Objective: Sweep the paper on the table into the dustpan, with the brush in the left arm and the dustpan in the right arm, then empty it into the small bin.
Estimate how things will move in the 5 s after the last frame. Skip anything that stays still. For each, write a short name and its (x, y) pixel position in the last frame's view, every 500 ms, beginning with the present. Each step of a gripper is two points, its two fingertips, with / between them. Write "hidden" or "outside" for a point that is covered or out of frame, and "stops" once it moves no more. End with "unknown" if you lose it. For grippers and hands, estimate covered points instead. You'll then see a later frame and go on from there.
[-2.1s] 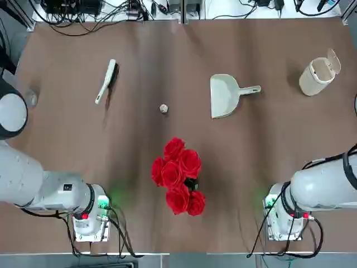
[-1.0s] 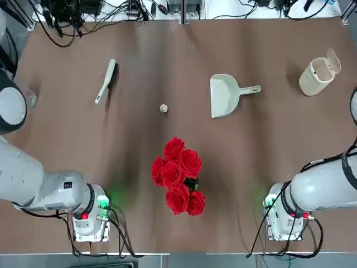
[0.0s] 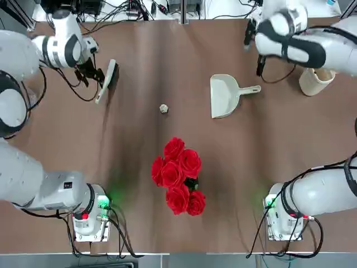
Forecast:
white hand brush with black bristles: (108, 80) (108, 80) (108, 80) (108, 80) (107, 79) (106, 78) (120, 87) (137, 99) (150, 114) (157, 119) (164, 119)
white plastic dustpan: (229, 95) (229, 95) (229, 95) (229, 95) (229, 95) (229, 95) (228, 94) (221, 89) (213, 92) (206, 95) (200, 98)
left gripper: (88, 86)/(104, 88) (93, 95)/(105, 96) (95, 96)/(104, 98) (97, 97)/(103, 98) (97, 95)/(102, 96) (96, 93)/(102, 94) (112, 103)/(118, 104) (130, 113)/(136, 114) (145, 129)/(151, 129) (151, 134)/(157, 134) (160, 136)/(166, 136)
right gripper: (259, 75)/(261, 63) (257, 87)/(258, 75) (253, 92)/(253, 81) (250, 96)/(250, 86) (249, 95)/(249, 87) (248, 95)/(248, 88) (247, 93)/(247, 87) (241, 88)/(241, 81) (231, 91)/(231, 84) (222, 93)/(222, 86) (216, 95)/(216, 89)

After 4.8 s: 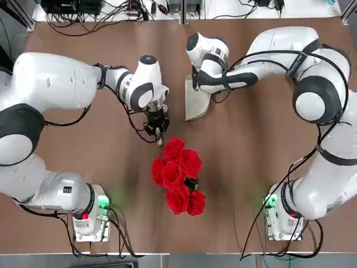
white hand brush with black bristles: (161, 120) (169, 118) (173, 117) (178, 117) (185, 119) (189, 116) (189, 114) (187, 116) (184, 116) (179, 115) (165, 108)
white plastic dustpan: (202, 97) (197, 99) (195, 101) (194, 103) (194, 102) (194, 101) (194, 99) (194, 98) (195, 96) (196, 94) (199, 88)
small crumpled paper ball: (165, 108) hidden hidden hidden hidden hidden hidden hidden hidden hidden (194, 91)
left gripper: (156, 137)/(162, 137) (165, 135)/(171, 134) (168, 135)/(174, 134) (174, 136)/(180, 135) (182, 136)/(188, 135) (186, 133)/(192, 132) (185, 132)/(192, 131) (182, 133)/(188, 132) (179, 133)/(185, 133) (173, 133)/(179, 133) (157, 126)/(163, 127)
right gripper: (218, 94)/(218, 87) (213, 98)/(213, 91) (210, 100)/(210, 93) (209, 101)/(208, 94) (209, 101)/(208, 94) (209, 99)/(209, 93) (209, 99)/(209, 92) (210, 97)/(210, 90) (213, 95)/(212, 88) (215, 94)/(215, 88) (218, 89)/(219, 82)

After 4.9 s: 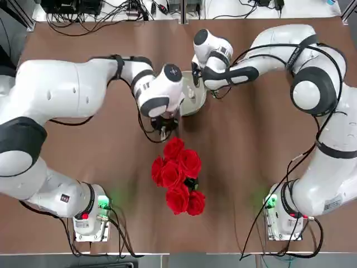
white hand brush with black bristles: (169, 113) (147, 87) (124, 67) (116, 71) (108, 74) (107, 79) (106, 83) (106, 85) stops
white plastic dustpan: (197, 92) (208, 72) (229, 49) (252, 37) (274, 26) (287, 20) (296, 24) (301, 31) (303, 37) (305, 37) (307, 43)
small crumpled paper ball: (191, 95) (202, 75) (224, 52) hidden hidden hidden hidden hidden hidden hidden hidden
left gripper: (161, 132)/(167, 133) (141, 102)/(148, 103) (118, 82)/(124, 83) (107, 85)/(113, 86) (96, 87)/(102, 89) (96, 92)/(102, 94) (97, 97)/(103, 98) (98, 99)/(104, 101) stops
right gripper: (216, 93)/(216, 86) (226, 74)/(227, 68) (248, 58)/(249, 51) (267, 52)/(271, 47) (287, 46)/(293, 43) (290, 40)/(297, 39) (290, 38)/(297, 39) (289, 41)/(295, 45) (289, 46)/(295, 52) (292, 48)/(297, 55) (298, 49)/(301, 57)

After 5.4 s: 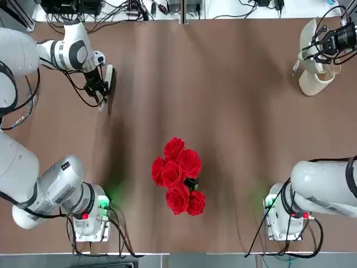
white plastic dustpan: (310, 49) (312, 47) (314, 45) (317, 44) (319, 44) (321, 45) (323, 46) (320, 44) (312, 34) (289, 25) (265, 25)
left gripper: (97, 102)/(107, 101) (88, 85)/(105, 84) (80, 66)/(98, 65) (74, 51)/(93, 50) (70, 42)/(90, 40) (66, 32)/(88, 30) (65, 27)/(87, 24) (66, 26)/(88, 24) (64, 25)/(85, 24) stops
right gripper: (302, 50)/(305, 59) (307, 41)/(308, 51) (315, 34)/(313, 45) (321, 30)/(318, 41) (325, 28)/(321, 39) (328, 26)/(324, 37) (331, 26)/(327, 38) (326, 27)/(322, 39) (311, 25)/(310, 36) (285, 31)/(291, 38) (266, 42)/(274, 44)

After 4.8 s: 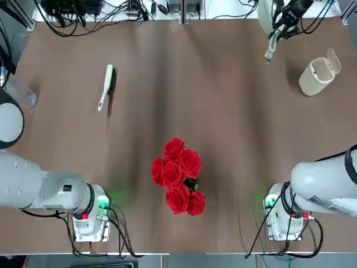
white plastic dustpan: (272, 21) (253, 31) (241, 45) (234, 65) (229, 76) (228, 84) (232, 87) (237, 88) stops
right gripper: (269, 36)/(278, 39) (261, 52)/(268, 51) (257, 65)/(261, 59) (252, 77)/(254, 70) (248, 81)/(249, 74) (245, 89)/(246, 81) (249, 90)/(249, 83) (254, 88)/(254, 81) (254, 91)/(254, 78) (257, 70)/(258, 55) (272, 37)/(279, 22)

